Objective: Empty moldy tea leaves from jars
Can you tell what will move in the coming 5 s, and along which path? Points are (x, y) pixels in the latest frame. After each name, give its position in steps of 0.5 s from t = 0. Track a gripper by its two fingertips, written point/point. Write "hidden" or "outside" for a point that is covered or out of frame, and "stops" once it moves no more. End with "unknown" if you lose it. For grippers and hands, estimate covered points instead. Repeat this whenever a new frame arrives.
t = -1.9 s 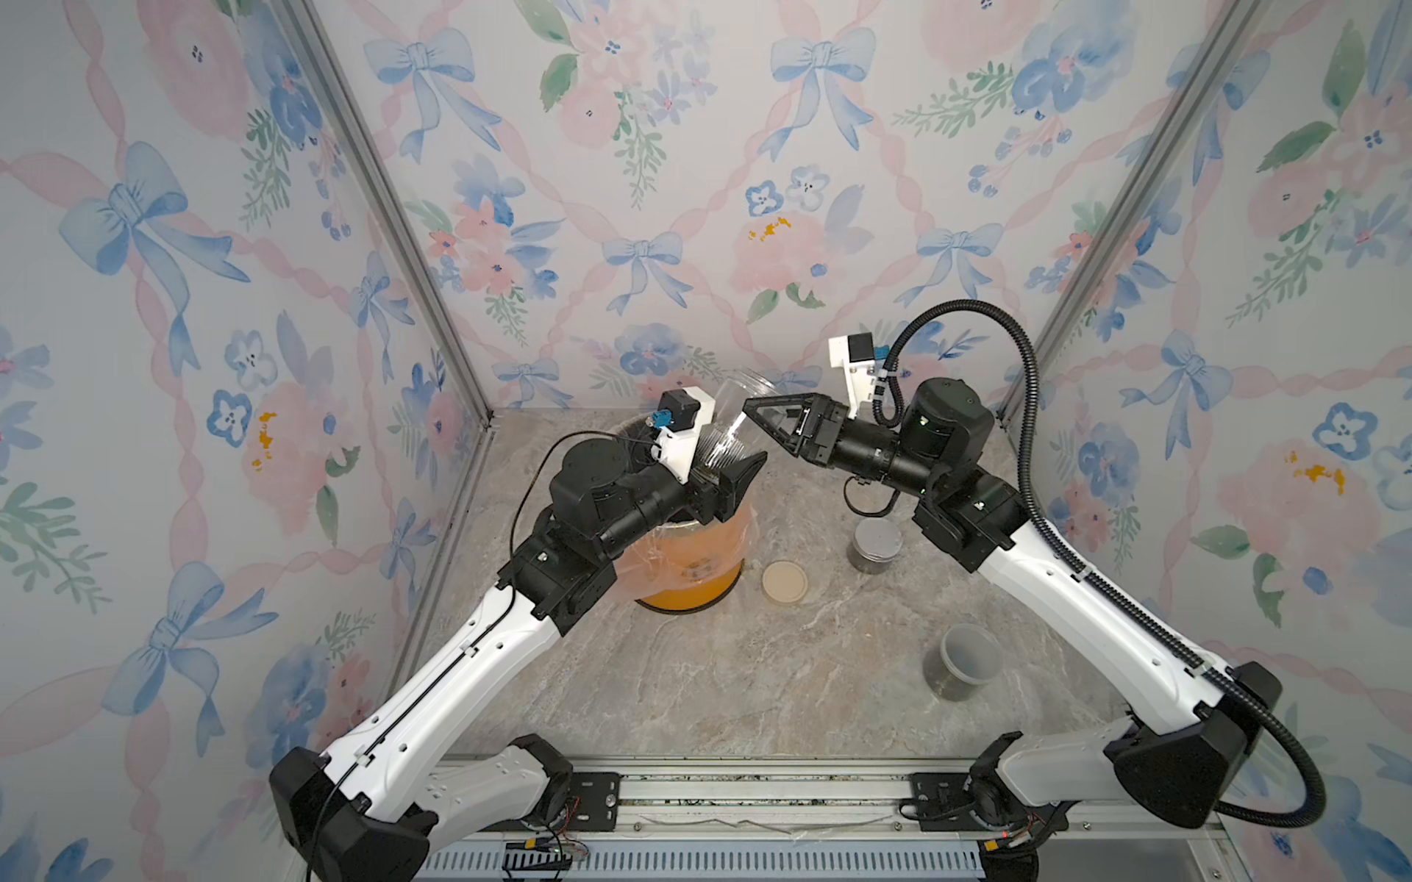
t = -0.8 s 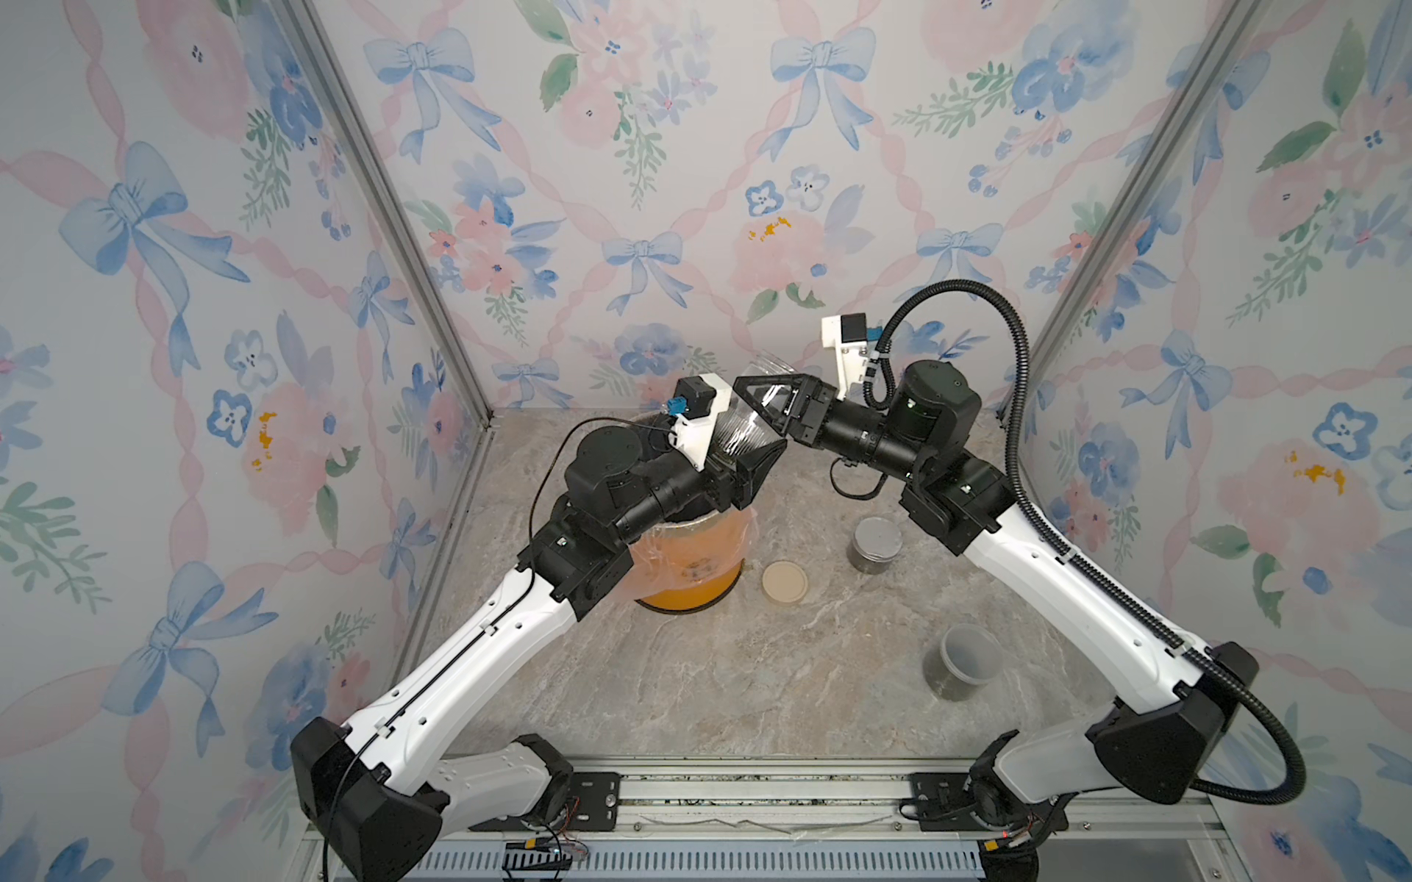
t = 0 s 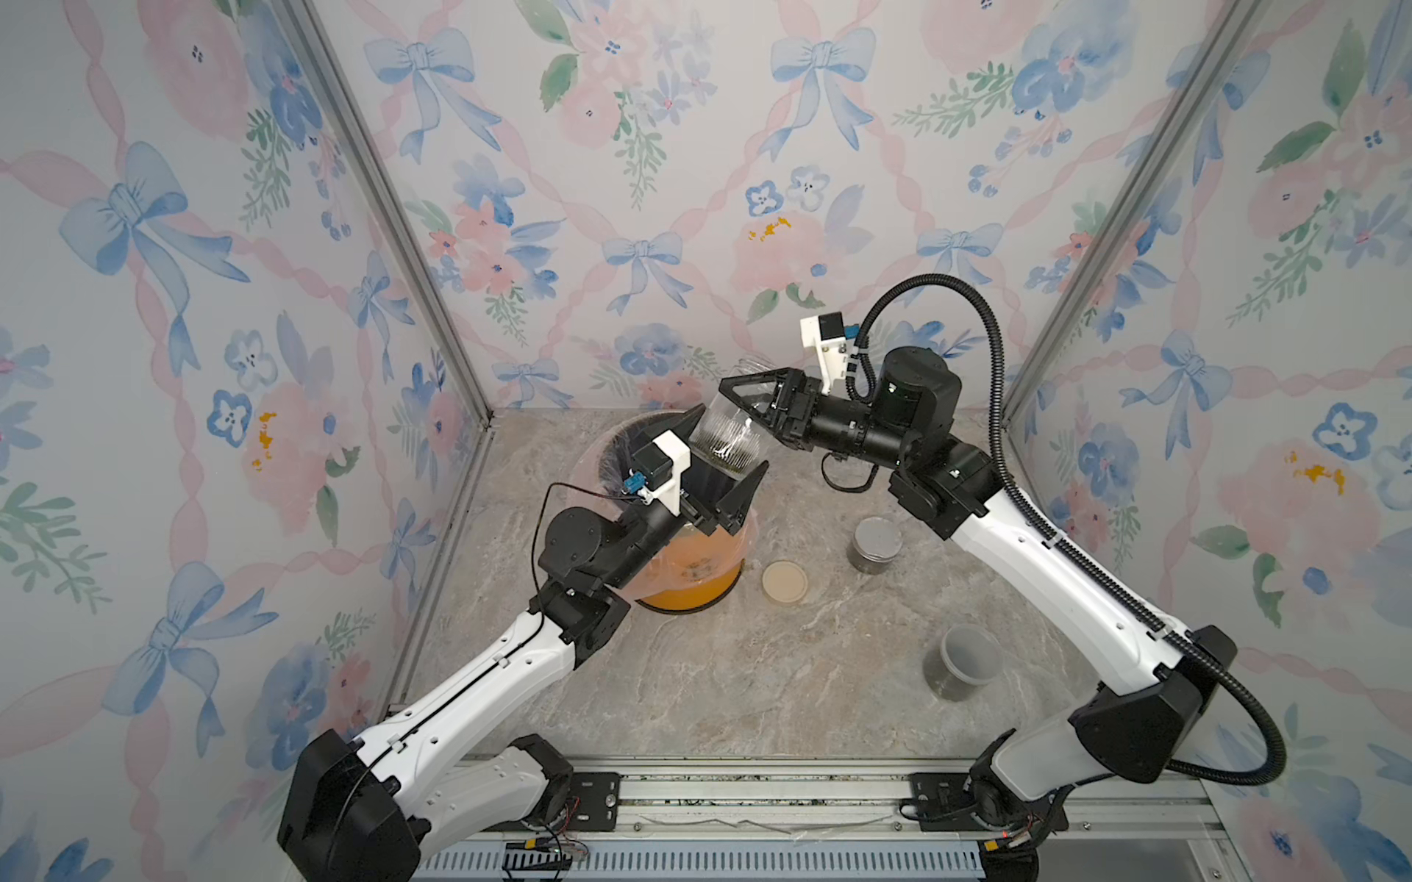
ribbed clear glass jar: (735, 421) (733, 415) (732, 411) (731, 407) (730, 404) (715, 416) (688, 424) (661, 431) (668, 444) (684, 465) (669, 460)
robot's left gripper: (706, 409)/(766, 463) (701, 398)/(766, 453) (703, 381)/(771, 432) (718, 373)/(775, 418) (719, 374)/(771, 414) (695, 389)/(749, 426) (667, 406)/(723, 436) (627, 420)/(685, 439) (629, 432)/(683, 454) (655, 450)/(703, 472) (641, 444)/(688, 456)
robot's right gripper: (725, 383)/(741, 397) (725, 371)/(737, 389) (726, 359)/(736, 379) (727, 356)/(737, 378) (726, 352)/(736, 375) (704, 363)/(718, 385) (753, 371)/(764, 395) (797, 404)/(815, 426) (805, 446)/(829, 462) (801, 480)/(827, 495) (800, 491)/(827, 505)

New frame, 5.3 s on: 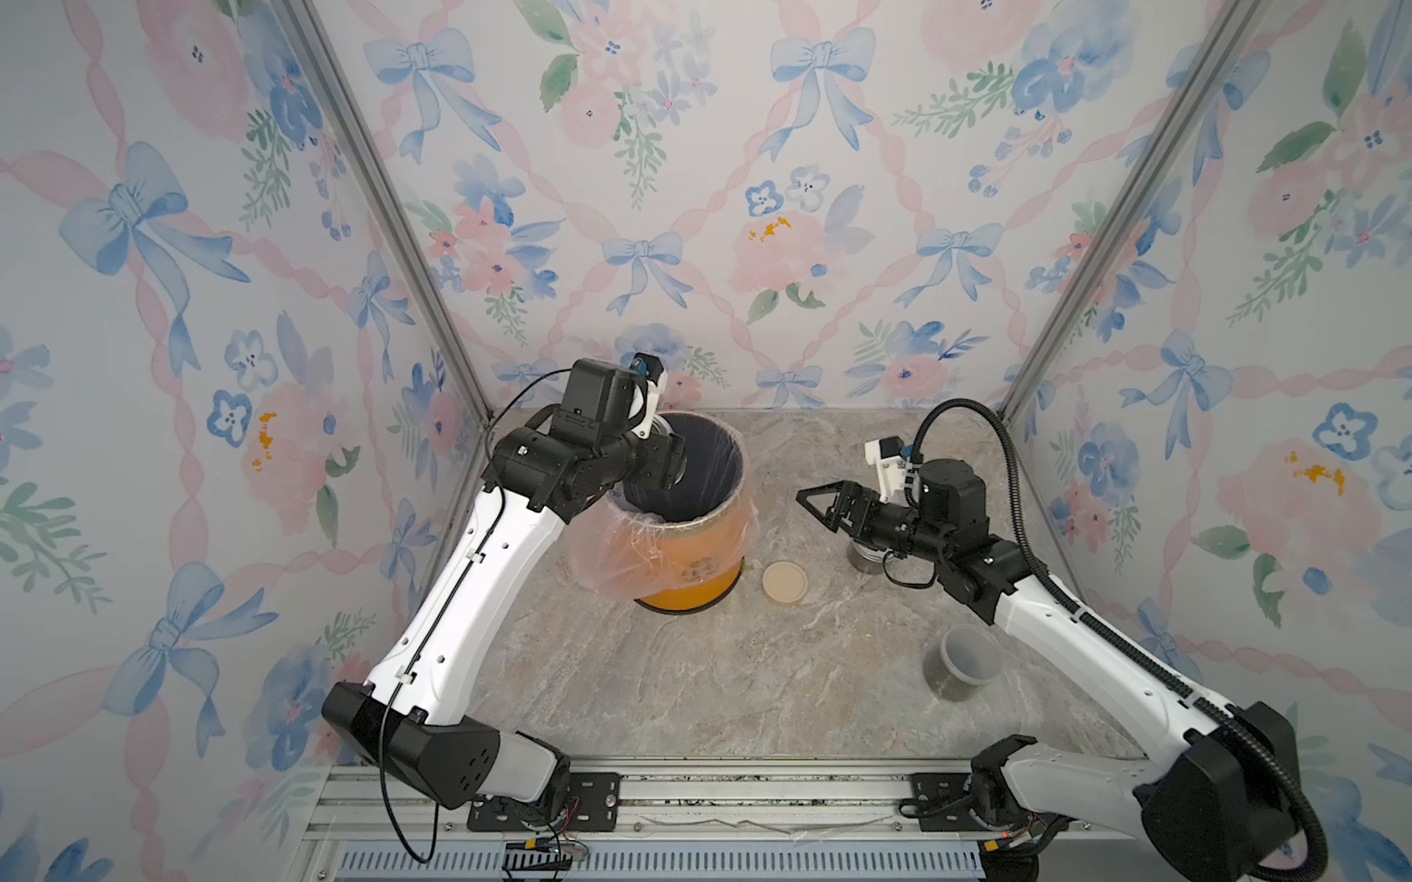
ribbed clear glass jar: (660, 456) (658, 452) (660, 450) (666, 434) (684, 428) (692, 413) (707, 377) (712, 369) (725, 381) (731, 386) (736, 391)
robot's left gripper: (634, 439)/(683, 453) (628, 435)/(677, 451) (631, 433)/(680, 447) (639, 417)/(687, 434) (663, 411)/(709, 441) (670, 398)/(719, 438) (684, 357)/(736, 400) (684, 348)/(736, 394) (700, 361)/(750, 410) (713, 371)/(764, 425) (722, 369)/(771, 423)
robot's right gripper: (801, 493)/(828, 506) (795, 490)/(819, 503) (792, 488)/(812, 502) (800, 475)/(812, 490) (801, 464)/(807, 478) (808, 438)/(811, 451) (797, 402)/(802, 407) (765, 393)/(774, 399) (738, 369)/(746, 378) (735, 339)/(739, 350) (742, 336)/(747, 347)

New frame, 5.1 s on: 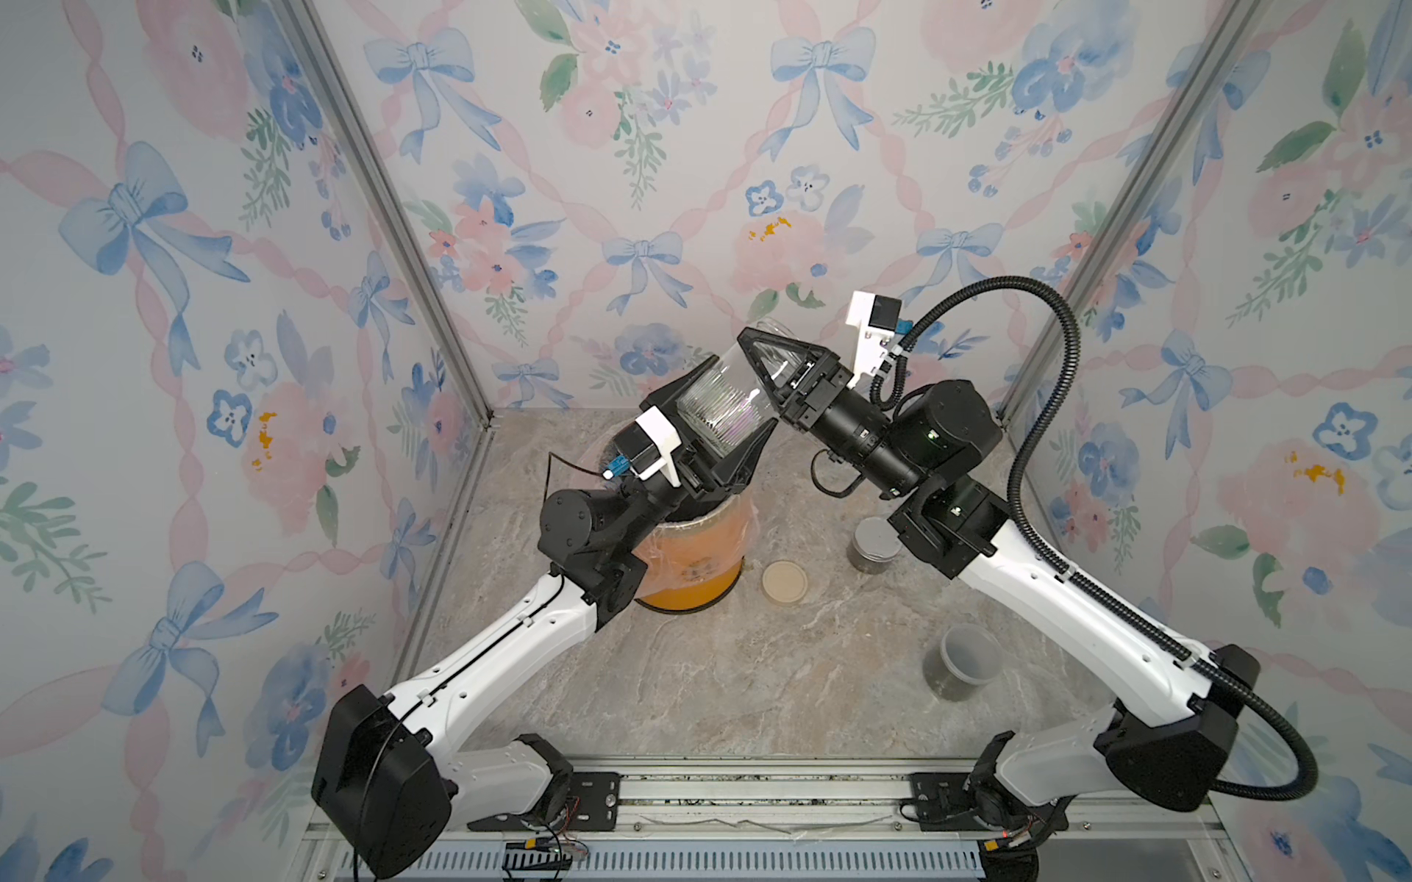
ribbed clear glass jar: (737, 392) (789, 411) (849, 440) (874, 476) (822, 508) (779, 529) (772, 522) stops
robot's left gripper: (725, 367)/(775, 421) (741, 364)/(800, 426) (738, 336)/(802, 382) (668, 347)/(739, 371) (586, 471)/(658, 489) (566, 515)/(636, 534) stops
robot's right gripper: (746, 334)/(751, 347) (783, 352)/(790, 369) (887, 389)/(893, 407) (842, 445)/(869, 449) (779, 496)/(815, 484) (760, 509)/(798, 496) (756, 497)/(795, 486) stops

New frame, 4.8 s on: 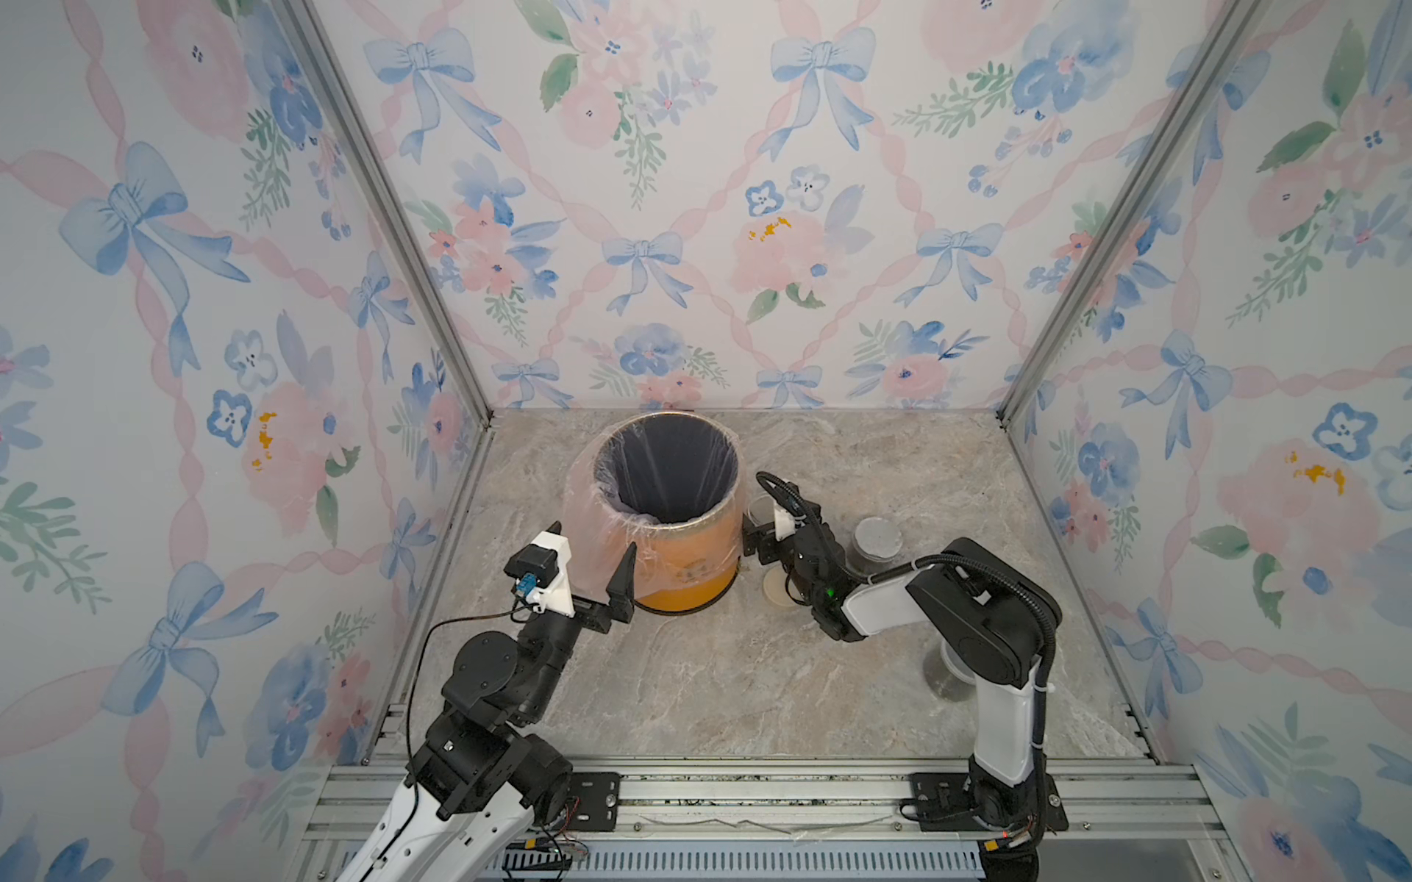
small tea jar with silver lid: (874, 545) (874, 545) (874, 545) (874, 545) (874, 545) (874, 545) (874, 545) (874, 545) (870, 536) (862, 516) (860, 491)
robot's left gripper: (563, 524)/(634, 544) (560, 514)/(632, 534) (569, 500)/(641, 514) (600, 529)/(665, 542) (605, 535)/(668, 554) (612, 541)/(674, 563) (615, 542)/(676, 565) (617, 543)/(678, 567) (623, 538)/(683, 569) (679, 523)/(713, 615) (760, 500)/(780, 583)
robot's right gripper: (743, 508)/(789, 494) (760, 479)/(810, 467) (853, 450)/(909, 452) (883, 519)/(942, 527) (868, 554)/(922, 559) (857, 544)/(909, 549) (852, 536)/(902, 540) (857, 540)/(902, 541) (855, 531)/(900, 531) (845, 510)/(893, 508) (848, 484)/(896, 483)

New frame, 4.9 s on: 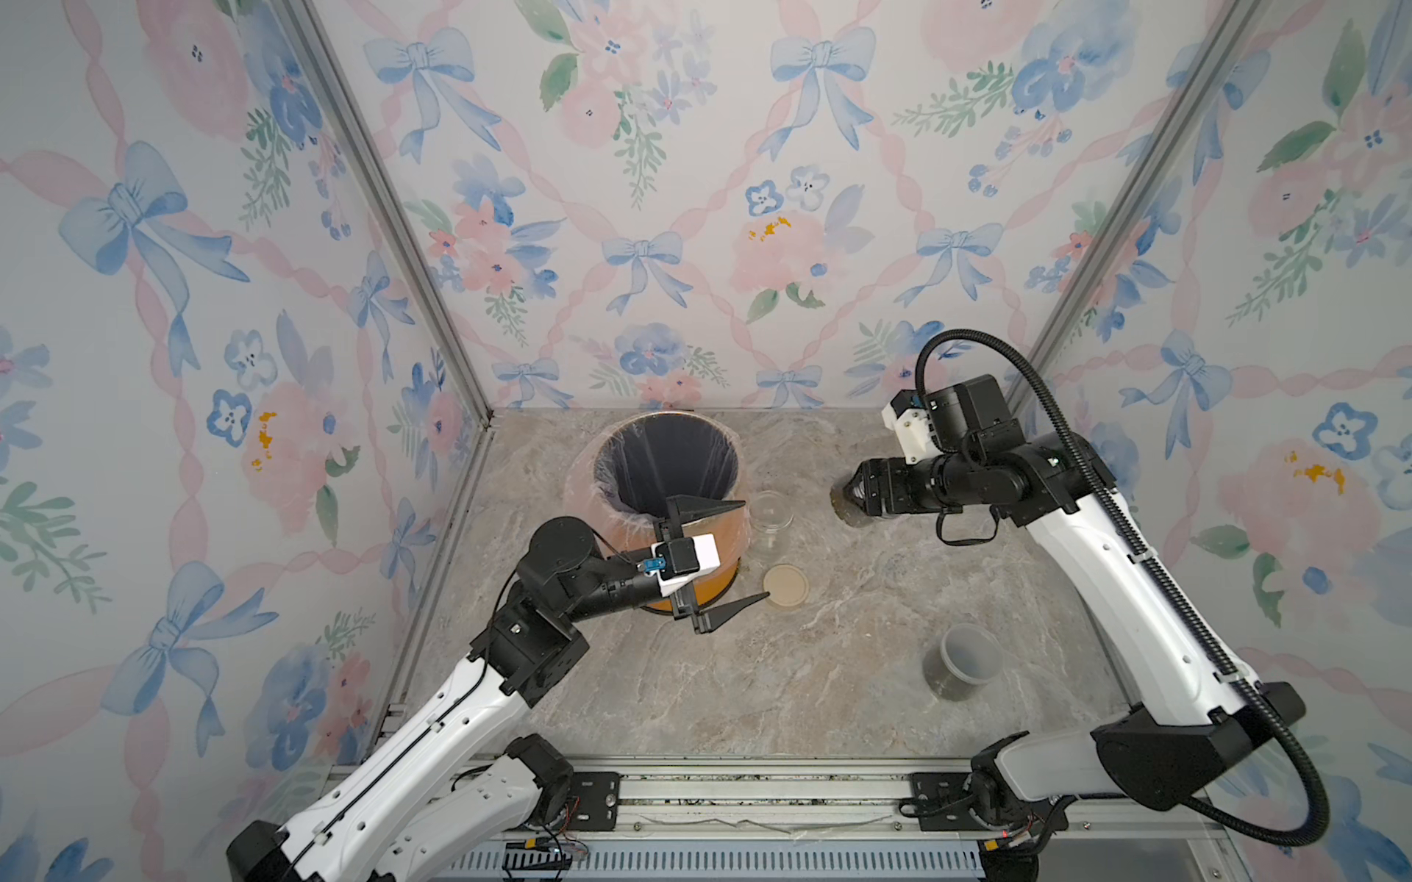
small tea jar with silver lid: (858, 498) (865, 463) (858, 459) (854, 454) (852, 453) (856, 454) (846, 450) (814, 438) (782, 426) (753, 413) (726, 398)
robot's left gripper: (744, 506)/(766, 591) (808, 477)/(826, 553) (827, 426)/(851, 501) (846, 423)/(864, 496) (854, 427)/(868, 490) (860, 432)/(873, 494) (854, 421)/(873, 481) (828, 402)/(858, 455) (760, 403)/(802, 451) (715, 388)/(754, 430) (697, 379)/(734, 419)
robot's right gripper: (846, 489)/(894, 488) (853, 456)/(899, 455) (847, 454)/(889, 454) (843, 453)/(882, 454) (843, 449)/(883, 450) (838, 455)/(883, 457) (854, 456)/(896, 458) (867, 468)/(905, 468) (843, 448)/(874, 453) (806, 401)/(834, 417) (750, 361)/(780, 384)

